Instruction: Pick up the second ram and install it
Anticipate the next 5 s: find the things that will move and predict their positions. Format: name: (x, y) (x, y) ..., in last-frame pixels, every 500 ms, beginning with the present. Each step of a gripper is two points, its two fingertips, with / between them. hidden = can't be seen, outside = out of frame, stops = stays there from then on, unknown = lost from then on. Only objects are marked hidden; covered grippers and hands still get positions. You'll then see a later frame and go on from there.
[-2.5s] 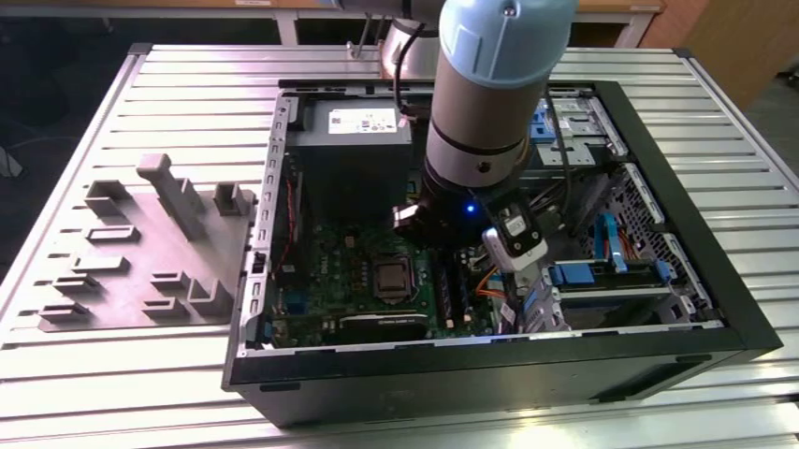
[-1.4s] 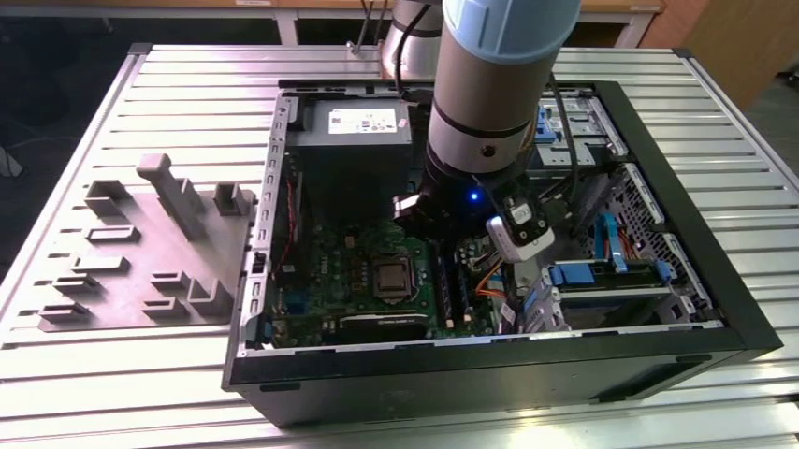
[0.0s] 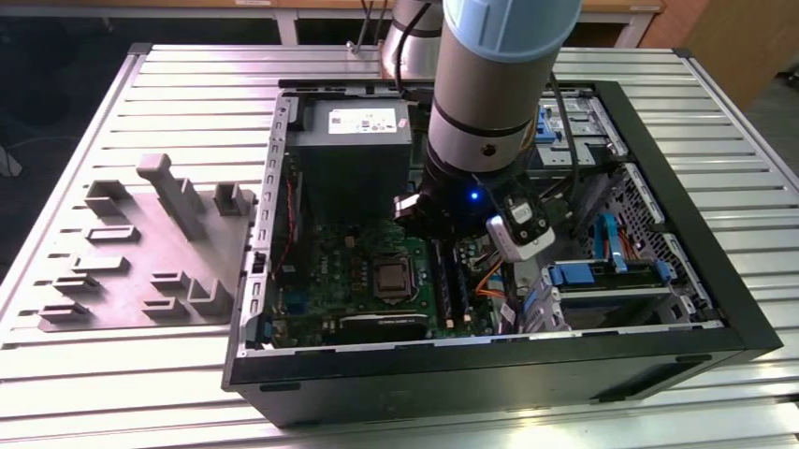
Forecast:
gripper: (440, 251)/(440, 251) (440, 251)/(440, 251) (440, 250)/(440, 250) (439, 245)/(439, 245) (439, 240)/(439, 240) (438, 236)/(438, 236) (437, 234)/(437, 234) stops

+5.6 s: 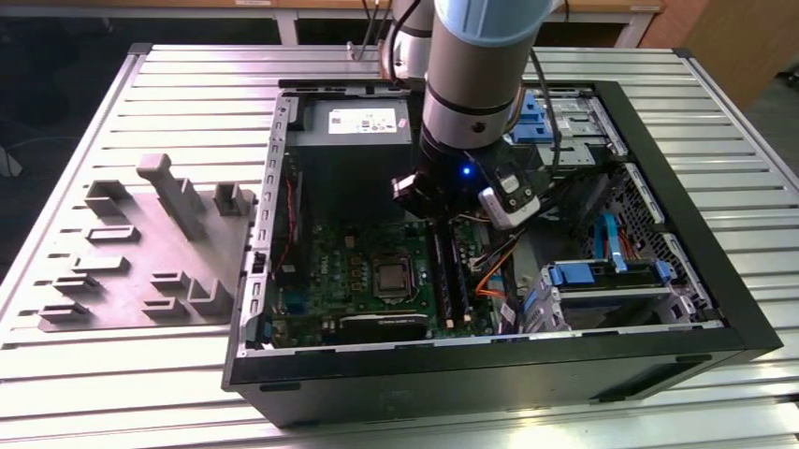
gripper: (435, 230)/(434, 230) (434, 231)/(434, 231) (434, 232)/(434, 232) (434, 232)/(434, 232) (434, 233)/(434, 233) (435, 227)/(435, 227) (436, 224)/(436, 224) (437, 229)/(437, 229) (439, 240)/(438, 240) (441, 251)/(440, 252) (442, 262)/(442, 262)

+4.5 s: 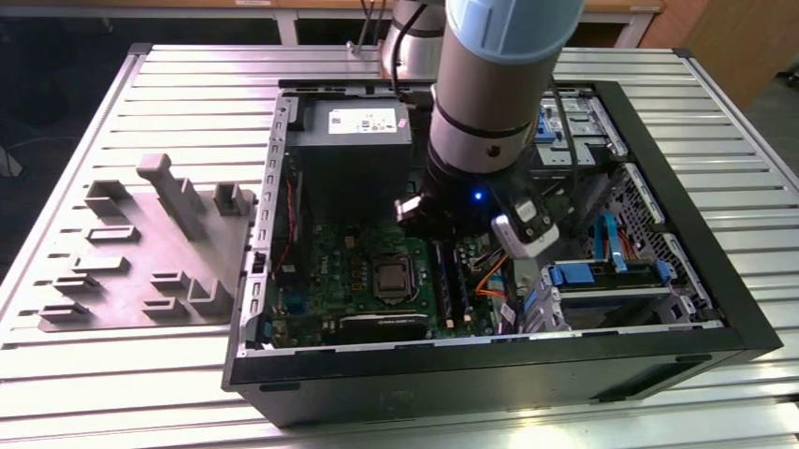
gripper: (441, 251)/(440, 252) (442, 262)/(442, 262) (444, 271)/(444, 271) (445, 278)/(445, 278) (446, 284)/(446, 284) (447, 291)/(447, 291) stops

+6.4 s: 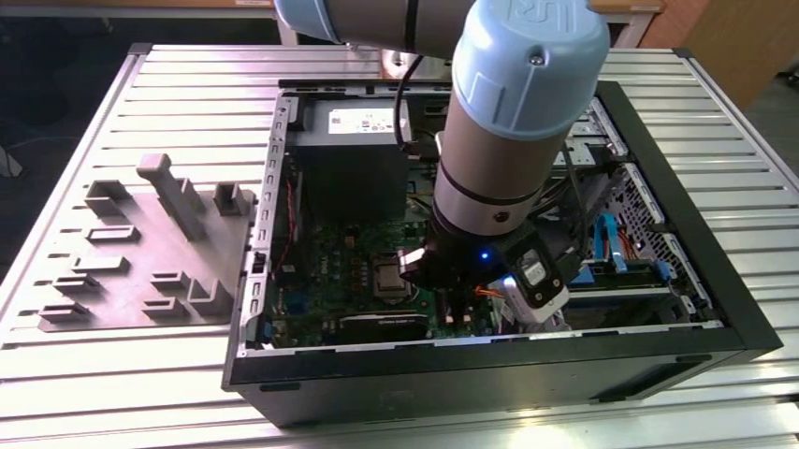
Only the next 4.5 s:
gripper: (445, 297)/(445, 297) (445, 297)/(445, 297) (446, 293)/(446, 293) (447, 290)/(447, 290) (447, 288)/(447, 288) (445, 277)/(445, 277) (443, 265)/(442, 265) stops

